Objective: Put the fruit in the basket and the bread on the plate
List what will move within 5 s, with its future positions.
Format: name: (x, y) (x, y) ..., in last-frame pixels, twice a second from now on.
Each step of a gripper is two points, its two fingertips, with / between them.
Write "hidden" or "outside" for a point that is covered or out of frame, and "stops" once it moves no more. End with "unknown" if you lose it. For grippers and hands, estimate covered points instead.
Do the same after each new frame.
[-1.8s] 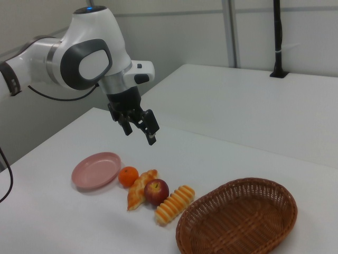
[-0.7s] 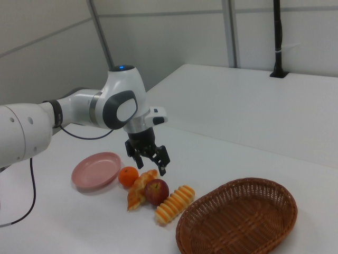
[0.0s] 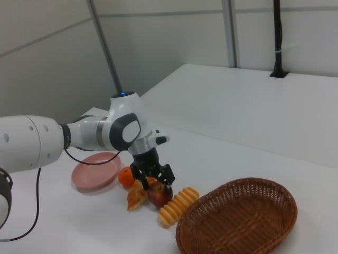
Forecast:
red apple: (160, 194) (169, 180) (178, 167) (194, 176) (215, 201) (229, 217) stops
gripper: (169, 193)/(148, 189) (168, 196)/(149, 193) (172, 176)/(153, 171) (221, 184)/(198, 176) (238, 220)/(215, 210) (238, 213)/(213, 202) (195, 191)/(172, 182) (180, 208)/(157, 199) (177, 212)/(155, 205) (175, 216)/(163, 212) (170, 212)/(166, 210)

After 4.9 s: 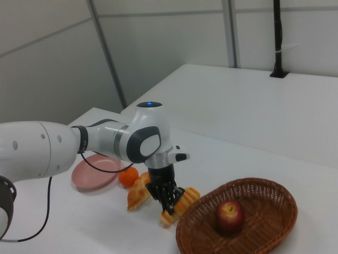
ridged bread roll: (180, 206) (145, 186) (110, 166) (92, 167) (87, 180) stops
small orange: (128, 177) (128, 177) (128, 177) (128, 177) (128, 177) (128, 177) (128, 177) (128, 177) (128, 177) (146, 175) (178, 172)
gripper: (171, 213)/(167, 212) (145, 176)/(141, 176) (103, 164)/(99, 164) (76, 174)/(72, 174) (81, 179)/(74, 179) (86, 171)/(70, 172) (103, 166)/(86, 164) (127, 172)/(109, 169) (134, 177)/(116, 173) (137, 180)/(123, 178) (142, 164)/(128, 161)

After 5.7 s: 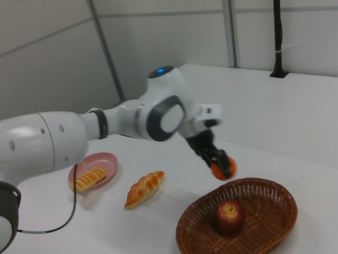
small orange: (223, 168) (249, 194) (260, 206) (259, 208) stops
braided bread: (144, 189) (144, 189) (144, 189) (144, 189) (144, 189) (144, 189) (144, 189) (115, 171) (86, 153) (80, 161) (74, 169)
gripper: (226, 175)/(212, 167) (265, 207)/(246, 198) (264, 199)/(241, 186) (200, 169)/(179, 159) (154, 179)/(135, 173) (147, 191)/(129, 186) (146, 190)/(136, 187) (132, 174)/(129, 173) (84, 151)/(82, 151) (79, 164)/(77, 163) (82, 152)/(71, 151)

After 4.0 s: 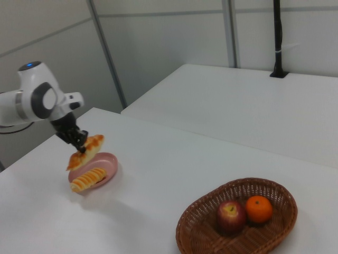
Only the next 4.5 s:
braided bread: (86, 153) (80, 161) (74, 169) (72, 173) stops
gripper: (84, 151)/(82, 151) (79, 164)/(77, 163) (82, 152)/(71, 151) (104, 133)/(87, 128) (126, 135)/(106, 126) (146, 154)/(126, 143) (155, 160)/(135, 148) (165, 151)/(145, 139) stops

